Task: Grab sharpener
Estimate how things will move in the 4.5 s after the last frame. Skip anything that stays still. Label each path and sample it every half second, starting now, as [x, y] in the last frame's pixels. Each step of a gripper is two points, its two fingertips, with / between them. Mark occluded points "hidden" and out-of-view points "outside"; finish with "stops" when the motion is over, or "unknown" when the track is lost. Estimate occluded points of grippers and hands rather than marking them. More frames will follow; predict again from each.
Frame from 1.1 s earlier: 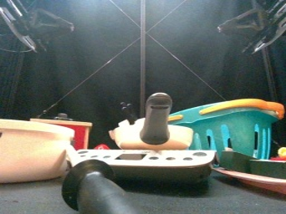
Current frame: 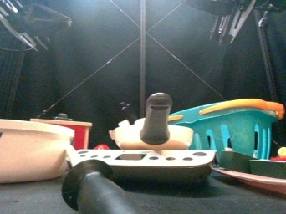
black-handled sharpening rod: [95, 188] [95, 188] [95, 188] [95, 188] [95, 188] [95, 188] [95, 188] [96, 188] [115, 192] [115, 96]
white bowl: [23, 151] [23, 151] [23, 151] [23, 151] [23, 151] [23, 151] [23, 151] [23, 151] [6, 150] [1, 150]
left gripper: [70, 21]/[70, 24] [68, 29]/[68, 32] [66, 33]/[66, 36] [66, 34]/[66, 37] [66, 36]/[66, 39] [65, 38]/[65, 41] [65, 39]/[65, 42] stops
right gripper: [181, 0]/[184, 1] [124, 0]/[129, 0] [99, 0]/[109, 0] [91, 6]/[101, 8] [83, 45]/[90, 55] [74, 101]/[101, 118] [70, 156]/[132, 181] [59, 207]/[133, 212] [97, 212]/[136, 211] [107, 99]/[126, 110]

